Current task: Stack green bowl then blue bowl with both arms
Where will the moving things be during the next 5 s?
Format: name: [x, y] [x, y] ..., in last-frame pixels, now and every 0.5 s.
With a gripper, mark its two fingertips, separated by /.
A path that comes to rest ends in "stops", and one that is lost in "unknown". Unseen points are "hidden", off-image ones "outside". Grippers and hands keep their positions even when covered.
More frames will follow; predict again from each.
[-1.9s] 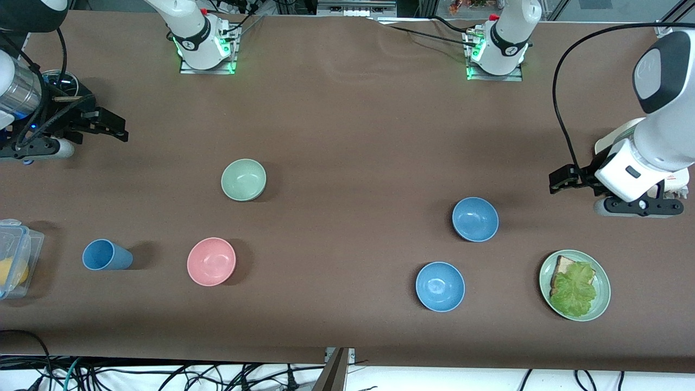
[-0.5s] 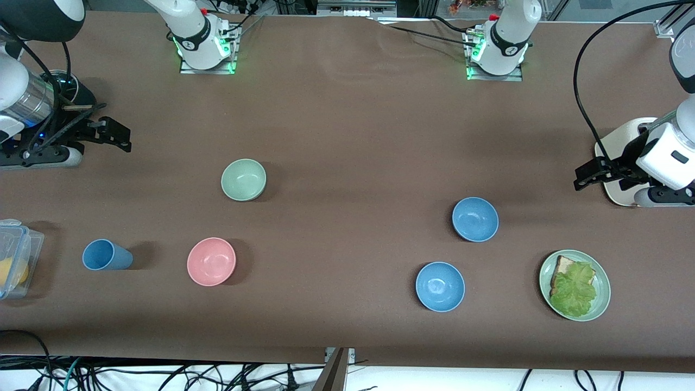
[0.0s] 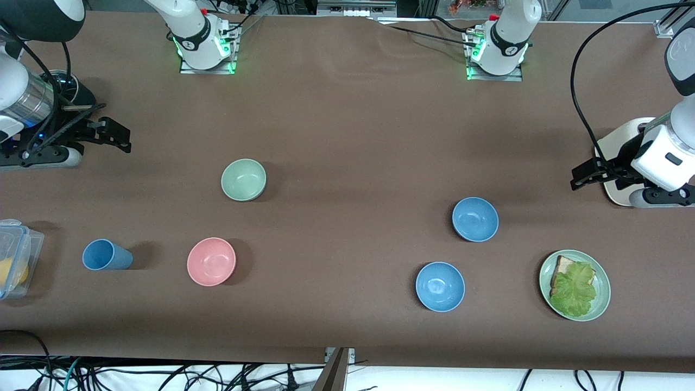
green bowl: [243, 180] [243, 180] [243, 180] [243, 180] [243, 180] [243, 180] [243, 180] [243, 180] [245, 180] [252, 180] [301, 178]
robot's right gripper: [85, 152]/[127, 149] [86, 153]/[129, 150] [87, 153]/[129, 150] [93, 158]/[134, 155] [116, 166]/[154, 161] [176, 174]/[208, 168] [194, 172]/[222, 167] [206, 174]/[232, 169] [222, 179]/[236, 176] [230, 181]/[231, 181] [279, 176]/[280, 176]

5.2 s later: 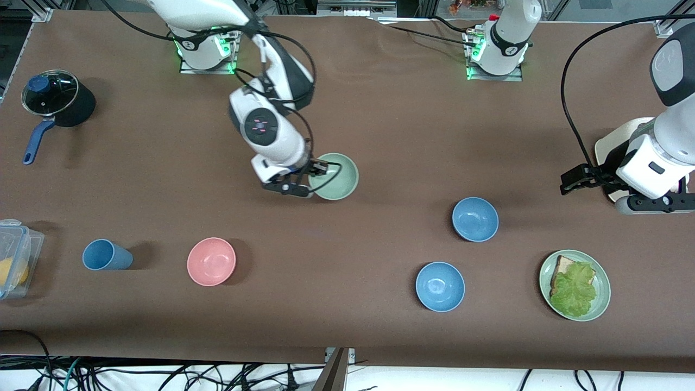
green bowl: [333, 176] [347, 181] [362, 185] [367, 187] stops
blue bowl: [475, 219] [475, 219] [475, 219] [475, 219] [475, 219] [475, 219] [478, 218] [474, 208] [444, 195] [410, 191] [387, 195]
robot's left gripper: [563, 190]/[603, 189] [563, 191]/[603, 189] [567, 190]/[607, 189] [545, 199]/[581, 198] [503, 220]/[531, 218] [486, 225]/[508, 222] [489, 217]/[493, 217] [499, 209]/[500, 209] [445, 189]/[447, 189] [427, 189]/[429, 189] [402, 193]/[404, 193]
robot's right gripper: [313, 172]/[314, 173] [346, 177]/[347, 178] [343, 178]/[356, 183] [291, 195]/[321, 202] [199, 191]/[235, 195] [130, 160]/[168, 160] [94, 159]/[132, 158] [100, 155]/[139, 152] [97, 155]/[135, 153] [88, 155]/[127, 154] [87, 158]/[126, 153]

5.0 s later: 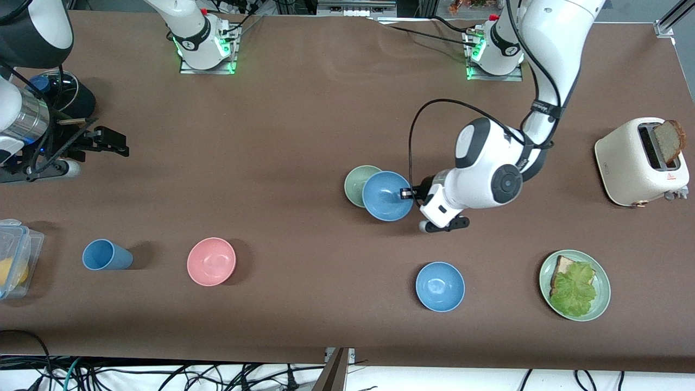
blue bowl: [388, 195] [366, 176] [366, 179] stops
robot's left gripper: [402, 193]/[404, 193] [382, 172]/[383, 172] [381, 179]/[388, 179] [375, 181]/[402, 179] [434, 193]/[466, 187] [521, 203]/[550, 189] [563, 188]/[595, 175] [578, 166]/[617, 155] [570, 160]/[608, 150] [562, 155]/[599, 146] [562, 154]/[600, 145]

